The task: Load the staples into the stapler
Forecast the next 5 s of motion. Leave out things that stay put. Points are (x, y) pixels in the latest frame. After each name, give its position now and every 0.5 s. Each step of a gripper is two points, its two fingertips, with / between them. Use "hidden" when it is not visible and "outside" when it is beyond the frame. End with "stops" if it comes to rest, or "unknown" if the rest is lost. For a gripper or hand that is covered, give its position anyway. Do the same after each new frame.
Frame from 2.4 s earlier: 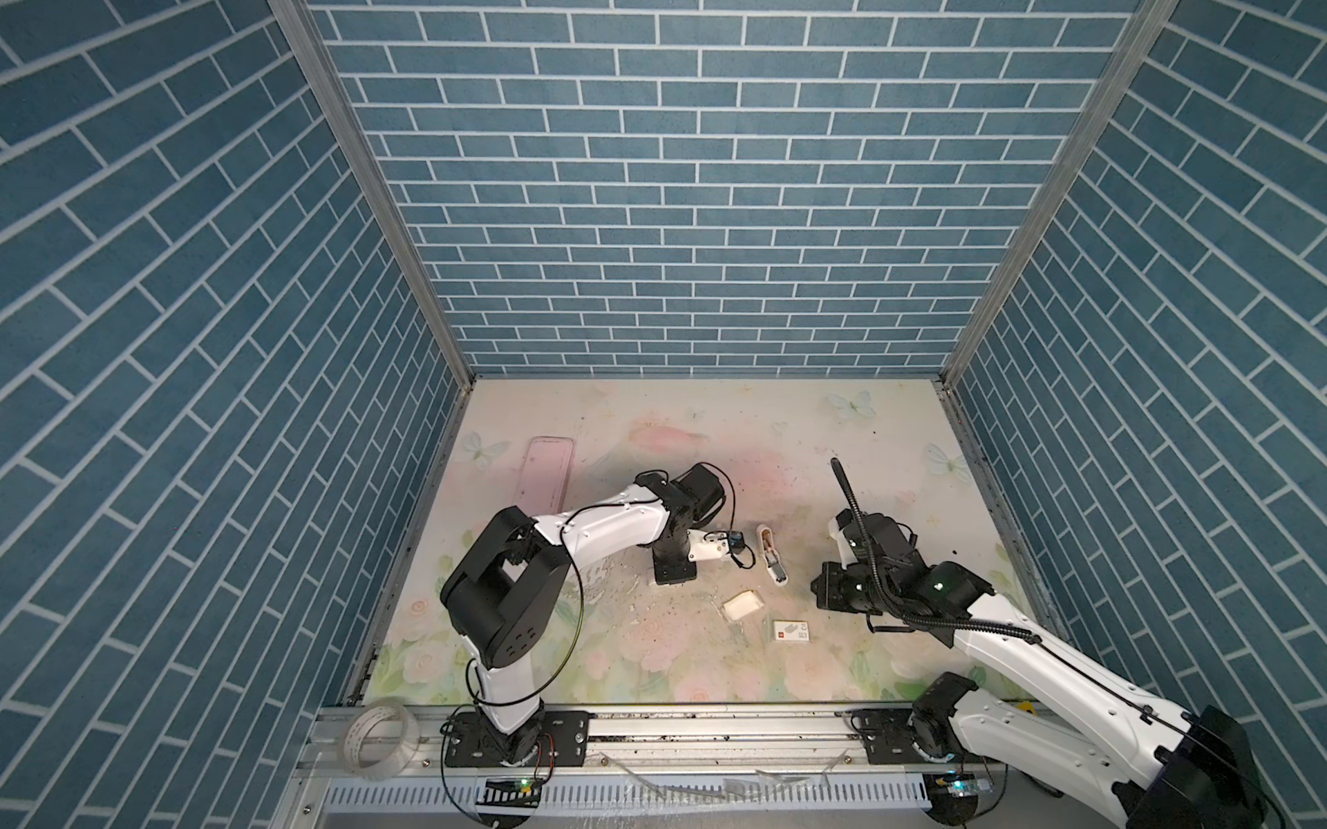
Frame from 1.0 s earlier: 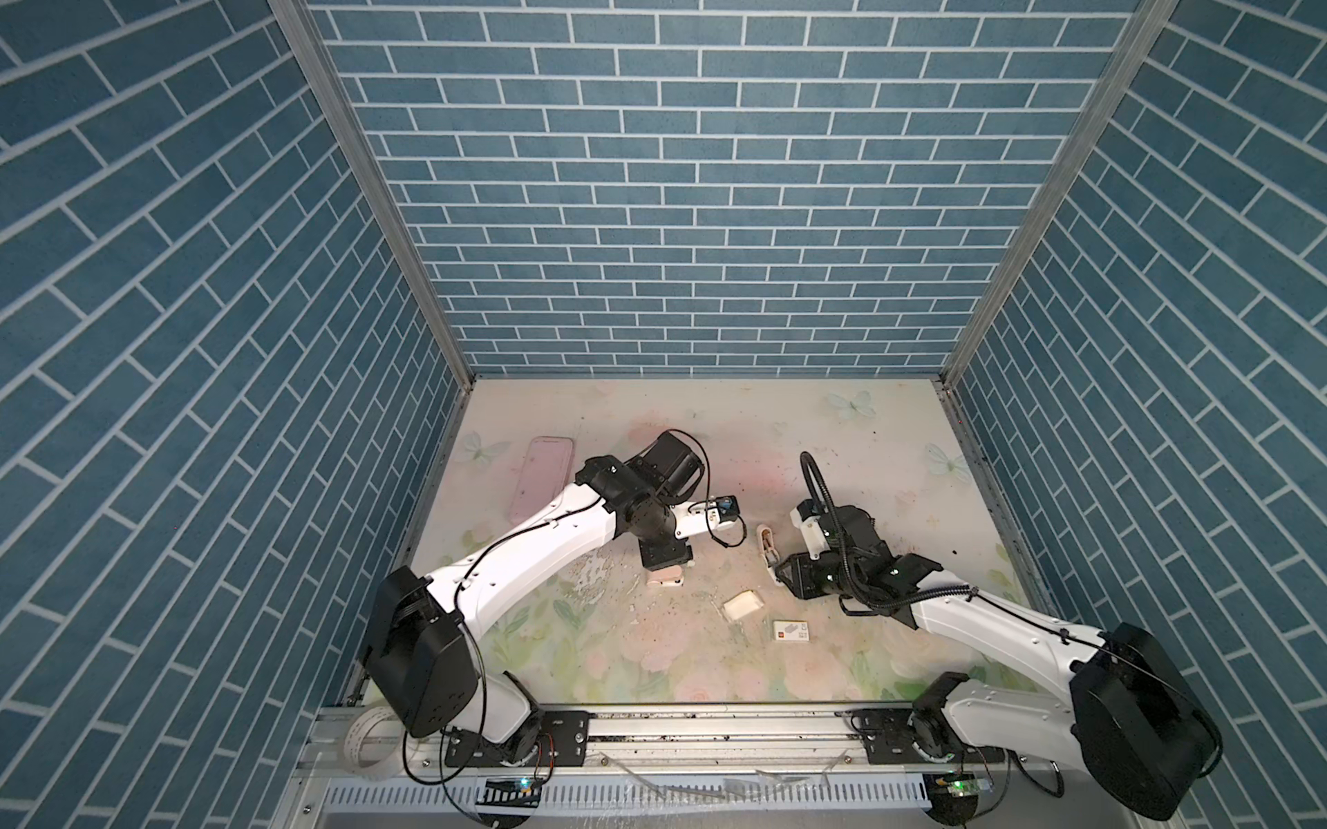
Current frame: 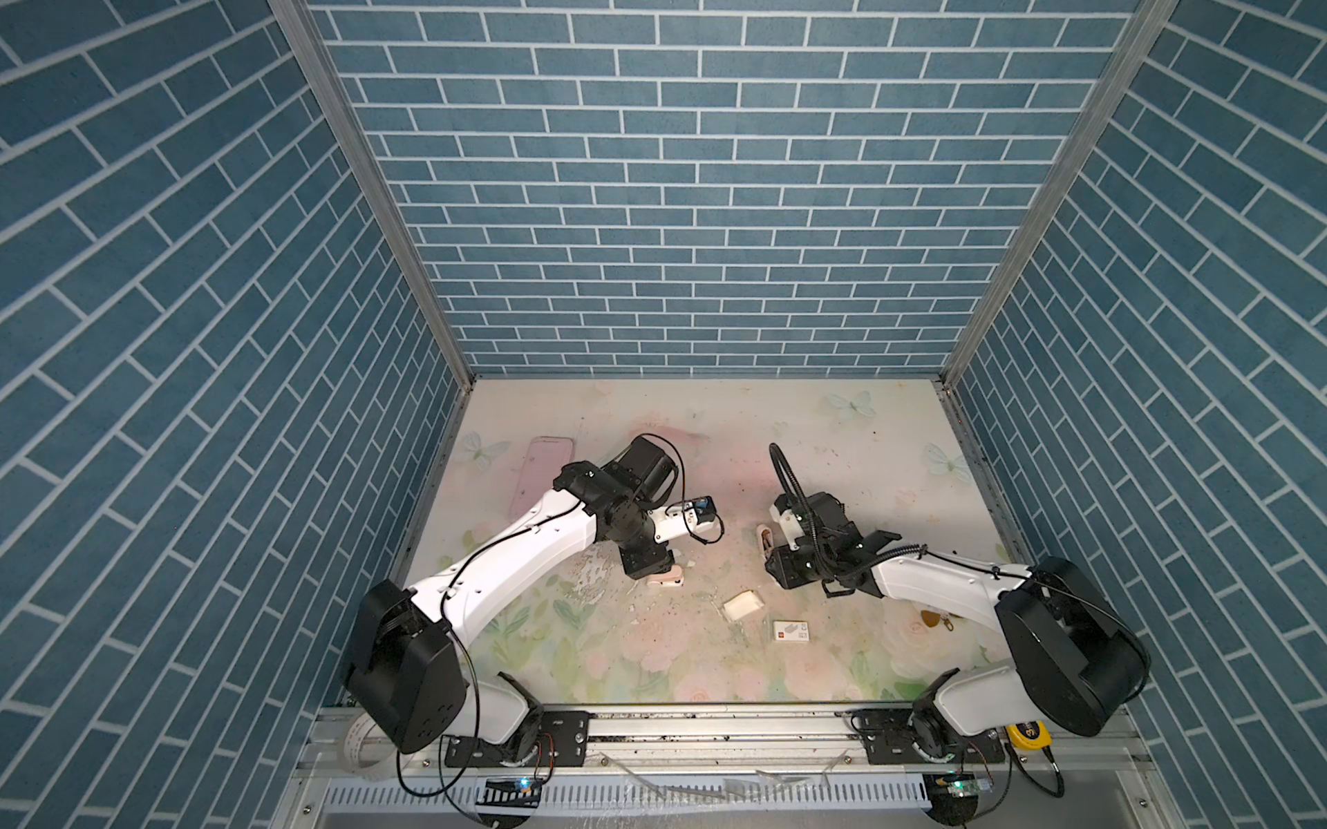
robot's left gripper: (658, 541)/(666, 570) (653, 546)/(661, 576) (648, 547)/(657, 577) (648, 548)/(657, 578) (658, 538)/(668, 569) (665, 532)/(675, 563) (665, 531)/(675, 562) (665, 530)/(675, 561) (667, 528)/(678, 562) (693, 530)/(702, 564) (707, 527)/(714, 557)
robot's right gripper: (767, 567)/(781, 562) (758, 561)/(771, 557) (741, 561)/(751, 555) (743, 561)/(757, 551) (758, 565)/(768, 561) (742, 576)/(748, 575) (738, 579)/(744, 578) (742, 582)/(747, 581) (751, 575)/(757, 574) (763, 569)/(772, 567) (788, 563)/(795, 566)

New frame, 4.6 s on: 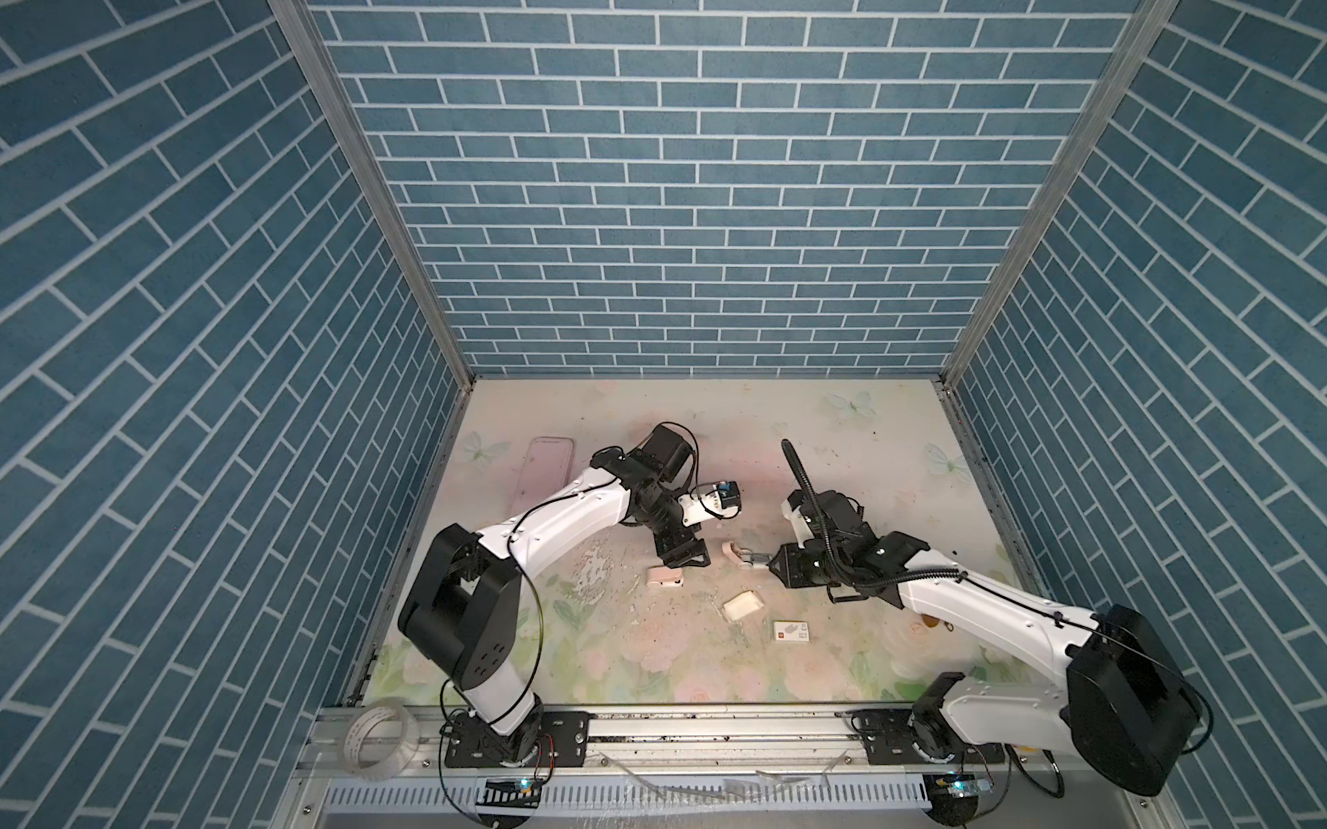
robot's left gripper: (698, 530)/(706, 563) (708, 527)/(715, 556) (716, 535)/(721, 562) (722, 536)/(726, 559) (726, 539)/(729, 559) (728, 544)/(730, 556) (731, 545)/(732, 556) (738, 543)/(738, 555) (747, 543)/(748, 555) stops

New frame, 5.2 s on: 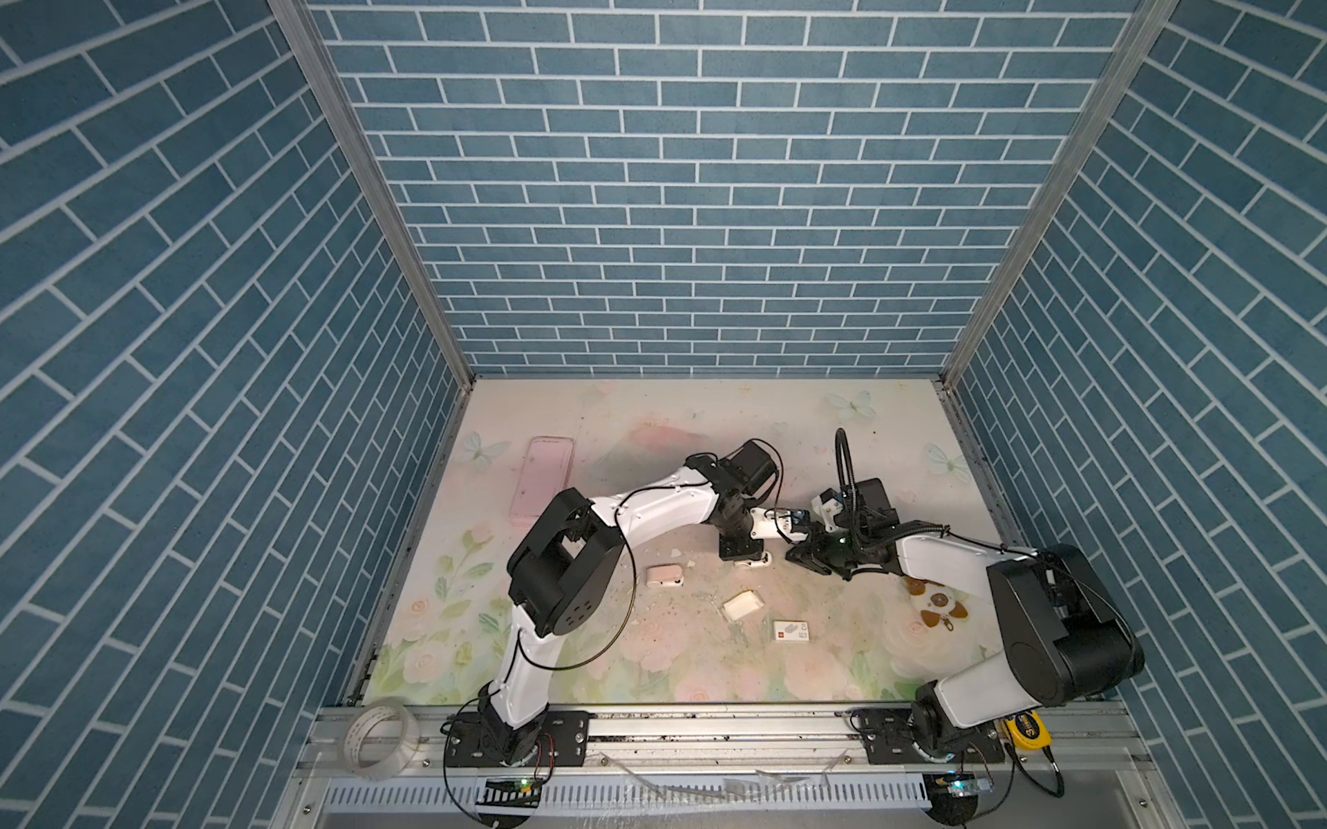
robot's right gripper: (787, 556)/(788, 557) (802, 556)/(803, 557) (830, 559)/(831, 559) (847, 574)/(847, 574) (855, 585)/(855, 585) stops

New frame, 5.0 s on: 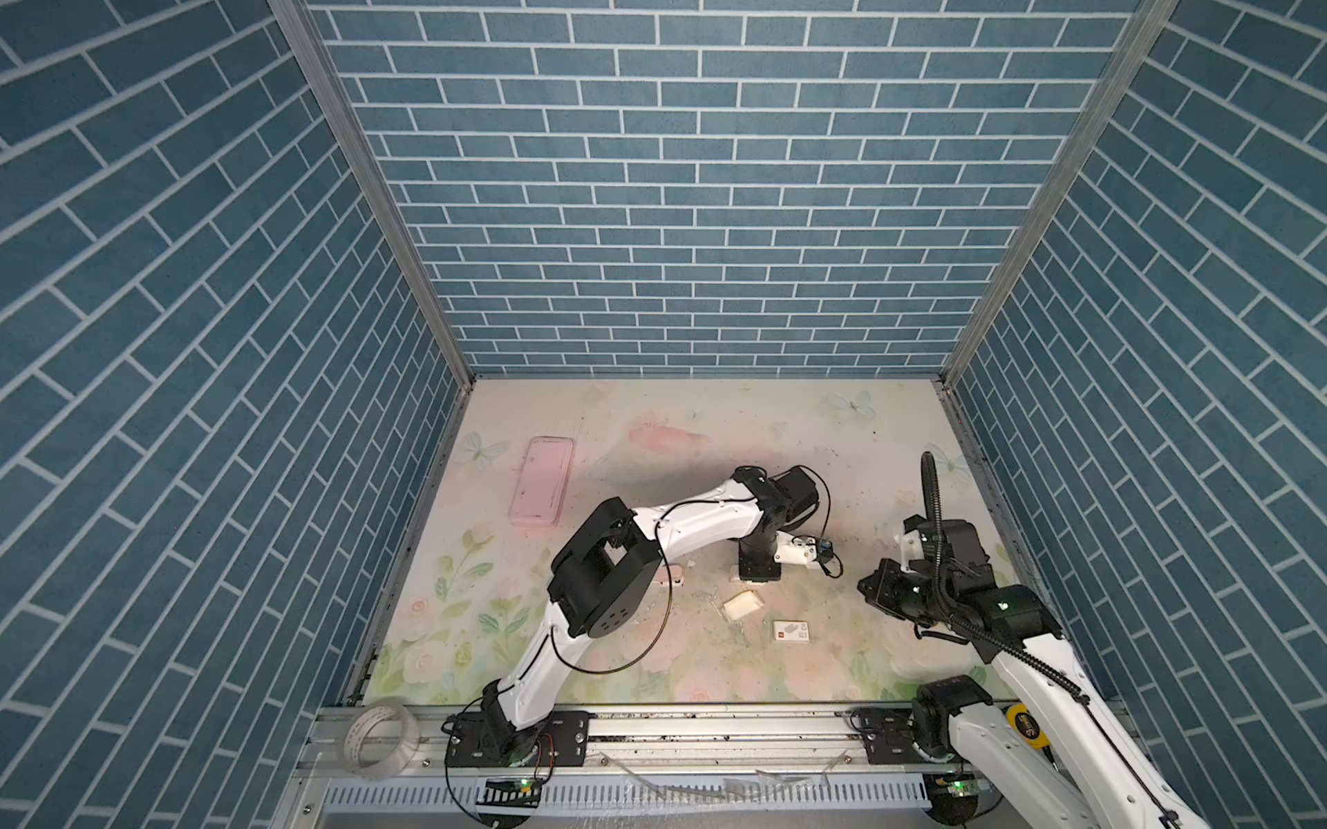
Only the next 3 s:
robot's left gripper: (761, 569)/(762, 581) (756, 571)/(757, 590) (758, 558)/(759, 588) (712, 496)/(726, 543) (593, 477)/(635, 506) (547, 493)/(594, 506) (536, 490)/(586, 501)
robot's right gripper: (860, 585)/(861, 585) (859, 581)/(863, 583) (857, 570)/(869, 576) (853, 524)/(884, 535) (859, 505)/(911, 511) (892, 489)/(945, 498) (895, 496)/(945, 507)

